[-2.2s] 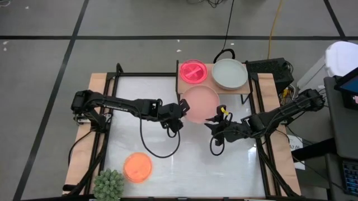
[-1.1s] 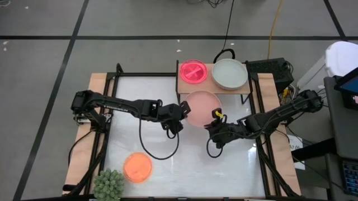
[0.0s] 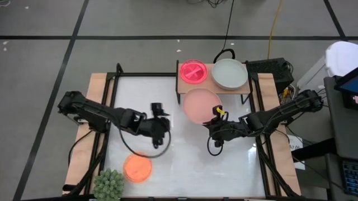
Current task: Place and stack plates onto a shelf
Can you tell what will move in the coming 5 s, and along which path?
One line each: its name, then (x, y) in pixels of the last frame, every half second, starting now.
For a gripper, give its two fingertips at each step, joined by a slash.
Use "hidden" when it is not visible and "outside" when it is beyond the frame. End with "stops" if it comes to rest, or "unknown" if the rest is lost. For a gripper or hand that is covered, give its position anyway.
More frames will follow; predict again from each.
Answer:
pink plate: (202, 107) (214, 89) (225, 72) (233, 66) (231, 72) stops
robot's left gripper: (170, 114)/(170, 126) (150, 106)/(153, 117) (152, 106)/(156, 116) (155, 111)/(159, 121) (156, 112)/(159, 122) (156, 112)/(159, 122) (156, 112)/(159, 122) (156, 112)/(159, 122) (157, 122)/(158, 132) (150, 136)/(148, 146) (144, 148)/(142, 157)
robot's right gripper: (202, 123)/(202, 123) (207, 109)/(207, 109) (219, 85)/(219, 85) (224, 80)/(224, 79) (224, 83)/(224, 83) (223, 84)/(223, 83) (224, 83)/(225, 80) (224, 84)/(226, 80) (218, 99)/(219, 95) (212, 119)/(212, 115) (212, 124)/(212, 119)

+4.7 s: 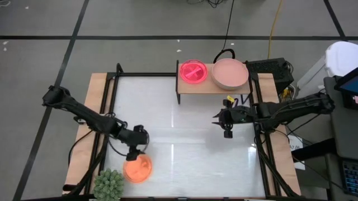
translucent orange plate: (138, 167) (138, 167) (138, 167) (138, 167) (138, 167) (146, 162) (167, 142) (186, 106) (195, 73) (199, 61) (198, 55)
robot's left gripper: (147, 143)/(145, 153) (142, 150)/(140, 159) (141, 151)/(139, 157) (140, 153)/(140, 156) (140, 154)/(140, 154) (146, 150)/(146, 150) (167, 130)/(167, 130) (178, 96)/(178, 96) (181, 65)/(181, 65) (185, 55)/(185, 55) (181, 44)/(181, 44)

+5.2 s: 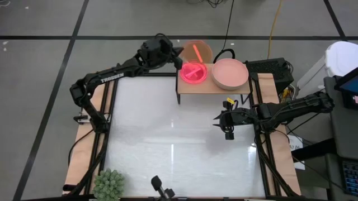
translucent orange plate: (197, 54) (196, 62) (195, 65) (194, 68) stops
robot's left gripper: (182, 48)/(182, 48) (182, 57)/(182, 57) (183, 60)/(183, 61) (182, 60)/(184, 61) (185, 80)/(186, 82) (176, 97)/(176, 100) (155, 104)/(155, 104) (147, 108)/(147, 108) (147, 114)/(147, 114) (146, 118)/(146, 118) (144, 120)/(144, 120)
robot's right gripper: (213, 124)/(213, 120) (213, 124)/(212, 120) (212, 124)/(212, 120) (212, 124)/(212, 120) (212, 124)/(212, 119) (213, 124)/(213, 124) (215, 124)/(215, 124) (221, 122)/(221, 122) (222, 123)/(222, 123) (221, 128)/(221, 128) (221, 128)/(221, 128)

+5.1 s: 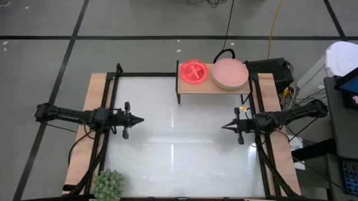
robot's right gripper: (222, 127)/(222, 127) (225, 125)/(225, 125) (226, 124)/(226, 124) (224, 123)/(224, 123) (224, 120)/(224, 120) stops

